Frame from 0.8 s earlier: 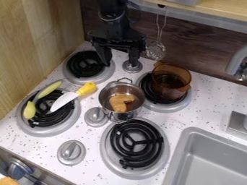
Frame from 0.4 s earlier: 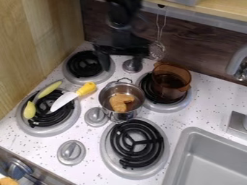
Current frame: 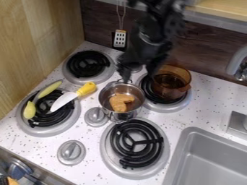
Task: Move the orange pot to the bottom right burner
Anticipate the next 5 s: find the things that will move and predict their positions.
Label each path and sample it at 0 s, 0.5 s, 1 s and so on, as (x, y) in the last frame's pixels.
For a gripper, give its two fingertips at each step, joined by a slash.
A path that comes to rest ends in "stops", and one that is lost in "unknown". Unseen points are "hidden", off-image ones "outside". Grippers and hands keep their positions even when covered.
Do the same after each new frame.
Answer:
orange translucent pot: (171, 81) (171, 81) (171, 81) (171, 82) (173, 85) (175, 89) (175, 95) (172, 104) (160, 125) (150, 134) (144, 135)
black robot gripper: (125, 82)/(151, 77) (139, 86)/(162, 75) (146, 91)/(167, 80) (152, 95)/(172, 84) (156, 96)/(168, 89) (157, 98)/(163, 94) (156, 105)/(162, 101) (151, 116)/(157, 112) (138, 137)/(143, 132) (127, 145)/(133, 140) (122, 144)/(128, 139)

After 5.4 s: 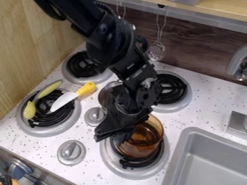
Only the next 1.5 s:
black robot gripper: (119, 144)/(125, 139) (119, 143)/(135, 133) (122, 132)/(144, 120) (111, 113)/(139, 100)

